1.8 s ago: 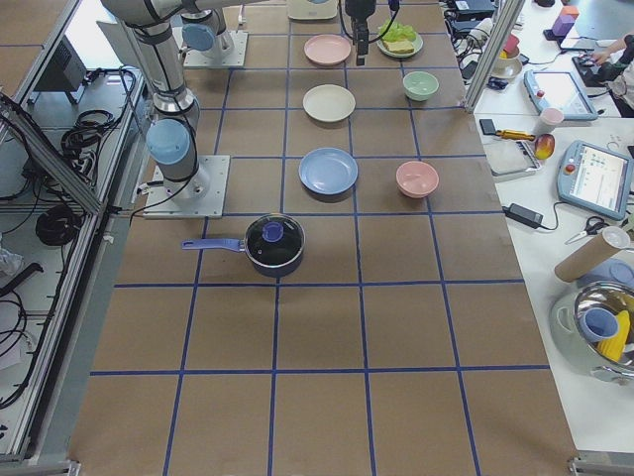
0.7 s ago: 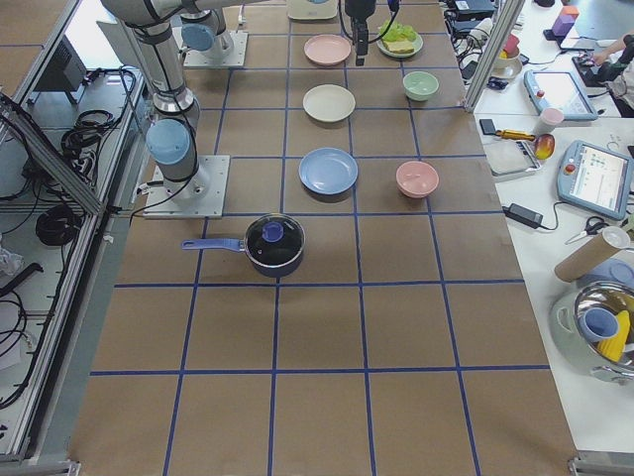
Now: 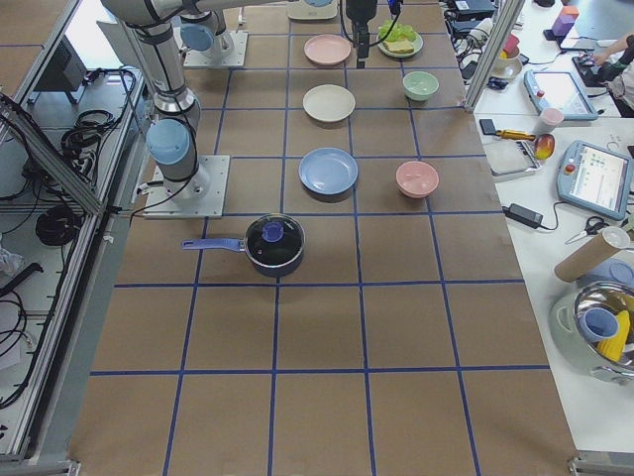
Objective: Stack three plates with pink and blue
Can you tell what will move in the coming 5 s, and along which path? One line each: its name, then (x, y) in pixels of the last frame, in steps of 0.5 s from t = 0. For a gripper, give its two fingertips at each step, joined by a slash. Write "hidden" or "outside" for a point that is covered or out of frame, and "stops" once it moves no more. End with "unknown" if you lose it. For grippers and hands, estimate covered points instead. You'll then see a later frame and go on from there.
pink plate: (327, 49) (327, 49) (327, 49) (327, 49) (327, 49) (327, 49) (327, 49) (331, 47) (335, 46) (338, 45) (342, 45)
blue plate: (328, 171) (328, 171) (328, 171) (328, 171) (328, 171) (328, 171) (328, 171) (331, 172) (337, 167) (343, 160) (349, 153)
robot's left gripper: outside/(328, 0) (328, 28)/(327, 40) (327, 37)/(326, 50) (327, 47)/(326, 55) (329, 53)/(329, 60) (331, 57)/(331, 64) (332, 60)/(332, 66) (332, 62)/(332, 62) (334, 55)/(334, 56) (341, 51)/(341, 51) (343, 58)/(343, 59)
robot's right gripper: (357, 48)/(360, 67) (357, 50)/(360, 69) (355, 69)/(357, 90) (349, 106)/(350, 128) (341, 156)/(342, 179) (336, 181)/(337, 204) (333, 187)/(334, 207) (333, 192)/(333, 201) (336, 194)/(336, 195) (344, 188)/(344, 189) (355, 172)/(355, 173)

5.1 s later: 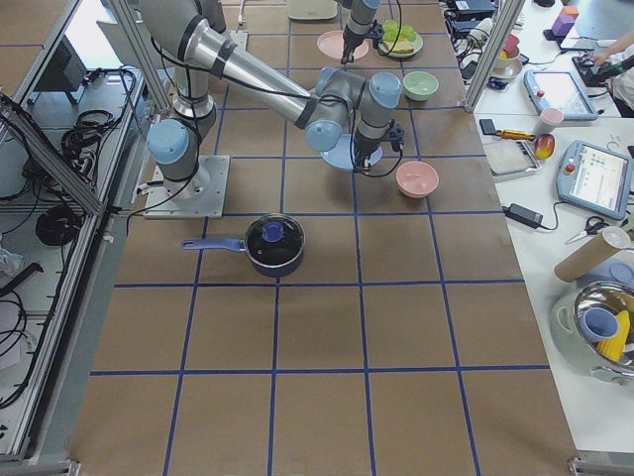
pink plate: (343, 45) (339, 58) (336, 72) (332, 83) (330, 86) (328, 89) (328, 92) (329, 94) stops
robot's left gripper: (343, 60)/(343, 61) (344, 76)/(344, 77) (343, 96)/(343, 97) (337, 103)/(337, 104) (334, 108)/(334, 109) (333, 110)/(333, 111) (332, 112)/(333, 113) (332, 114)/(333, 115) (333, 114)/(334, 115) stops

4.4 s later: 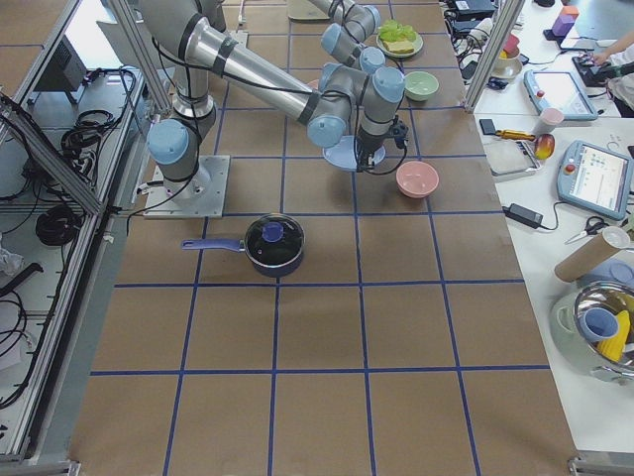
blue plate: (354, 153) (354, 151) (354, 148) (354, 144) (352, 130) (349, 118) (343, 108) (337, 98) (334, 97) stops
robot's left gripper: (335, 114)/(335, 115) (337, 116)/(337, 117) (337, 105)/(340, 117) (341, 77)/(345, 99) (351, 46)/(354, 67) (357, 18)/(359, 37) outside/(355, 13) outside outside outside outside
robot's right gripper: (360, 169)/(360, 170) (359, 169)/(360, 170) (359, 169)/(359, 170) (359, 161)/(359, 162) (355, 150)/(355, 151) (350, 130)/(350, 131) (341, 110)/(341, 110) (335, 104)/(334, 105) (337, 104)/(336, 108) (360, 104)/(363, 120) (356, 76)/(361, 96)

